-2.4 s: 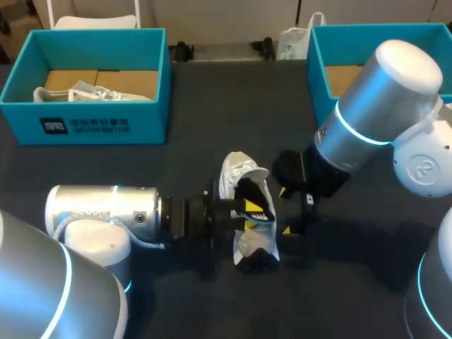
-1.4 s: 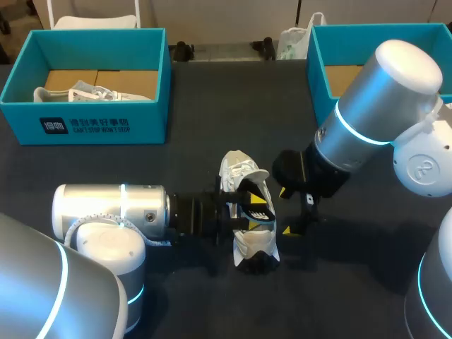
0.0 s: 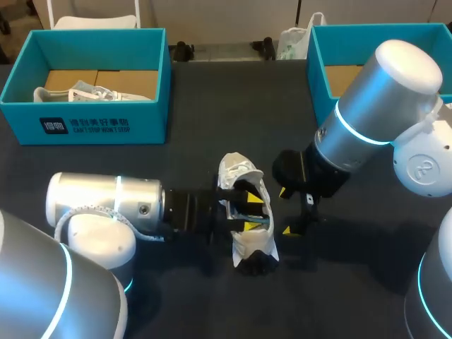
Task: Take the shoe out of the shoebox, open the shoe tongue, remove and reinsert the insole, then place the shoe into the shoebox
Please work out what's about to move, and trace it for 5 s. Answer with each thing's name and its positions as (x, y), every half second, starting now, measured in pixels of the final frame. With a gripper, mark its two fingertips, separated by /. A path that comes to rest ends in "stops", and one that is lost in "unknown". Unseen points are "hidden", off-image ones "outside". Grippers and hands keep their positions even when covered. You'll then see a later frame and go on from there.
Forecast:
robot's left gripper: (262, 204)/(260, 221) (258, 205)/(254, 226) (251, 206)/(244, 226) (237, 208)/(228, 226) (220, 209)/(208, 224) (205, 207)/(190, 219) (191, 198)/(184, 202) (190, 189)/(190, 189) (206, 193)/(205, 193) (233, 188)/(232, 189) (242, 190)/(241, 191)
robot's right gripper: (288, 234)/(284, 201) (290, 229)/(286, 196) (318, 217)/(313, 183) (333, 209)/(328, 177) (334, 210)/(328, 177) (360, 197)/(355, 166) stops

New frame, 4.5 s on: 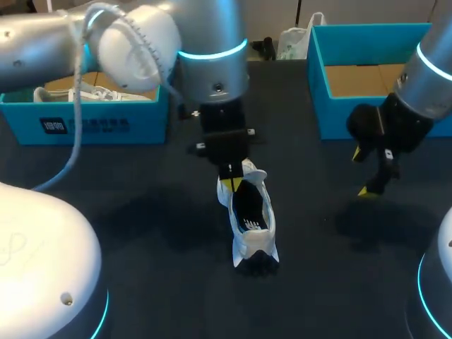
robot's left gripper: (233, 188)/(232, 189) (242, 190)/(241, 191) (240, 206)/(240, 206) (240, 217)/(240, 217) (238, 228)/(238, 228) (243, 228)/(243, 228) (251, 232)/(250, 232) (251, 244)/(251, 244) (255, 237)/(254, 237) (256, 245)/(256, 245) (256, 242)/(255, 242)

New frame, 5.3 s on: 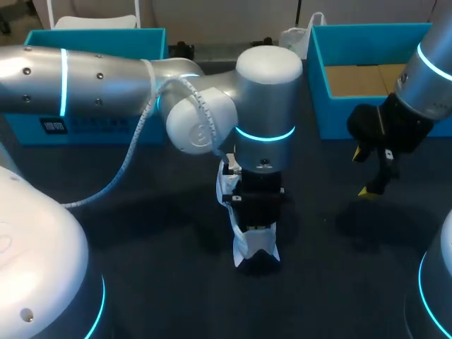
robot's left gripper: (255, 233)/(255, 233) (253, 218)/(253, 218) (258, 213)/(245, 215) (267, 210)/(231, 218) (267, 204)/(230, 212) (267, 205)/(229, 211) (268, 195)/(230, 203) (265, 180)/(228, 190) (259, 170)/(229, 179) (250, 186)/(235, 189) (256, 198)/(242, 201)

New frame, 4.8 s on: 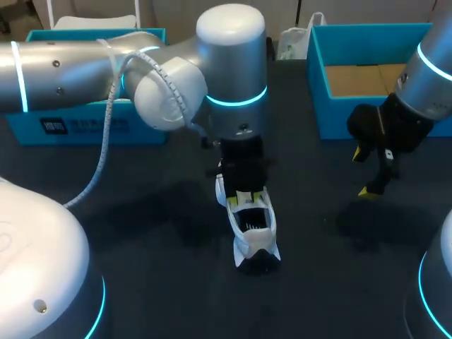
robot's left gripper: (252, 199)/(237, 202) (255, 200)/(240, 203) (256, 193)/(241, 198) (263, 186)/(228, 205) (254, 193)/(226, 220) (253, 194)/(229, 224) (248, 201)/(240, 239) (253, 209)/(254, 246) (255, 223)/(259, 260) (258, 232)/(265, 267) (259, 241)/(266, 270)

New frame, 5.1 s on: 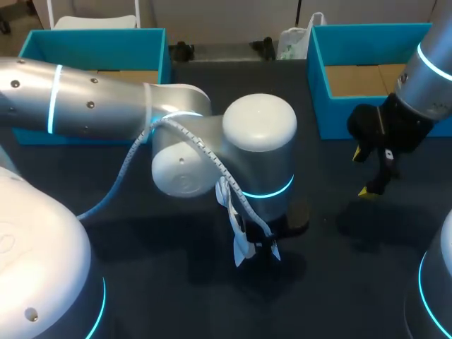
white sneaker: (247, 212) (247, 205) (247, 197) (248, 187) (241, 161) (229, 124) (227, 96) (229, 90) (203, 54) (182, 30) (158, 14)
robot's left gripper: (259, 244)/(265, 269) (261, 254)/(263, 260) (262, 252)/(263, 258) (256, 243)/(257, 249) (245, 217)/(245, 223) (224, 165)/(223, 170) (219, 134)/(218, 139) (220, 128)/(218, 133) (190, 85)/(189, 89) (160, 56)/(159, 59) (146, 48)/(145, 51)

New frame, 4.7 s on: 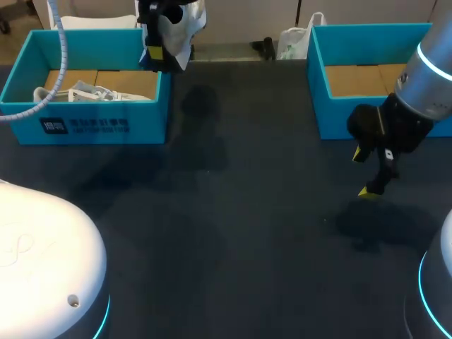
white sneaker: (175, 23) (146, 8) (123, 3) (99, 1) (85, 1) (83, 1) (84, 3) (86, 9) (85, 11) (88, 19) (91, 33)
robot's left gripper: (160, 55)/(158, 58) (129, 38)/(128, 42) (101, 25)/(99, 27) (68, 21)/(66, 24) (52, 19)/(48, 22) (40, 16)/(34, 19) (36, 13)/(29, 14) (30, 15)/(24, 16) (28, 18)/(22, 18) (36, 25)/(30, 25) (37, 38)/(31, 38)

